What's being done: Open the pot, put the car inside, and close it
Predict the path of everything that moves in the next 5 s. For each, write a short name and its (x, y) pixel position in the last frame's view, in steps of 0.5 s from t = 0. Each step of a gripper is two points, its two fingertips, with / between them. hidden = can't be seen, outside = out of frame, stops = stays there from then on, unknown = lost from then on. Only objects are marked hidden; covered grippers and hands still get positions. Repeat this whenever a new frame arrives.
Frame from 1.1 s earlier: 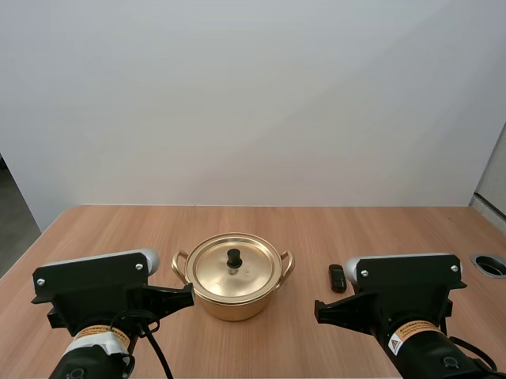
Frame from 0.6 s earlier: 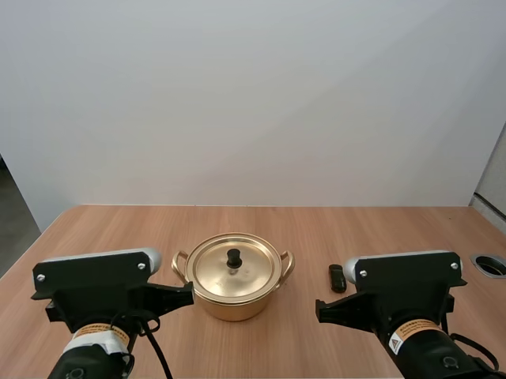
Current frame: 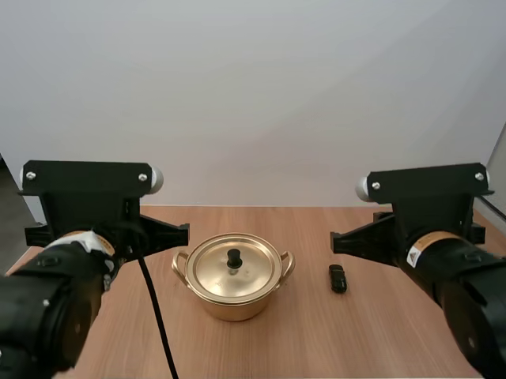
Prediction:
gold pot lid with black knob: (234, 267) (234, 267) (234, 267) (234, 267) (234, 267) (219, 201) (203, 134) (200, 85) (217, 62) (225, 109) (227, 204)
black toy car: (338, 279) (338, 279) (338, 279) (338, 279) (338, 279) (332, 255) (325, 231) (306, 230) (268, 263) (245, 278) (233, 281)
robot's left gripper: (135, 214)/(135, 214) (191, 203)/(191, 203) (230, 232)/(259, 240) (231, 241)/(253, 258) (236, 249)/(247, 258) (233, 242)/(243, 250) (207, 162)/(219, 170) (191, 27)/(211, 34) (206, 17)/(226, 23) (213, 69)/(231, 75) (223, 185)/(236, 190)
robot's right gripper: (380, 218)/(380, 218) (369, 228)/(370, 228) (338, 233)/(375, 225) (330, 254)/(363, 245) (327, 268)/(359, 259) (328, 288)/(355, 280) (334, 265)/(351, 261) (276, 230)/(292, 222) (236, 269)/(259, 251) (309, 204)/(309, 203) (353, 196)/(353, 196)

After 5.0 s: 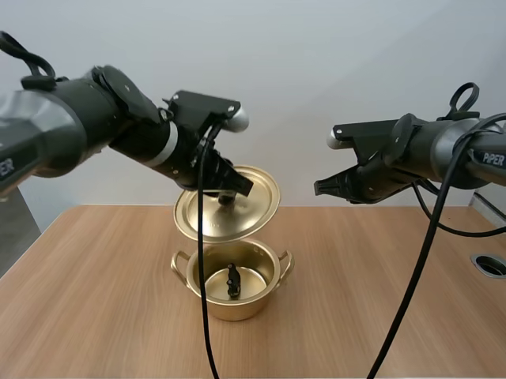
gold pot lid with black knob: (227, 204) (230, 244) (230, 257) (229, 262) (232, 267) stops
robot's left gripper: (223, 185)/(236, 190) (226, 231)/(238, 236) (241, 237)/(252, 243) (234, 244)/(244, 250) (232, 219)/(248, 227) (221, 105)/(221, 105) (154, 91)/(154, 91) (145, 196)/(145, 196) (160, 272)/(160, 272) (158, 262)/(158, 262) (158, 262)/(158, 262)
robot's right gripper: (353, 196)/(353, 196) (352, 195)/(352, 195) (351, 197)/(351, 197) (351, 197)/(351, 197) (350, 196)/(350, 196) (340, 170)/(340, 170) (346, 124)/(346, 124) (353, 167)/(353, 167) (362, 209)/(362, 209) (382, 234)/(382, 234) (367, 279)/(367, 279)

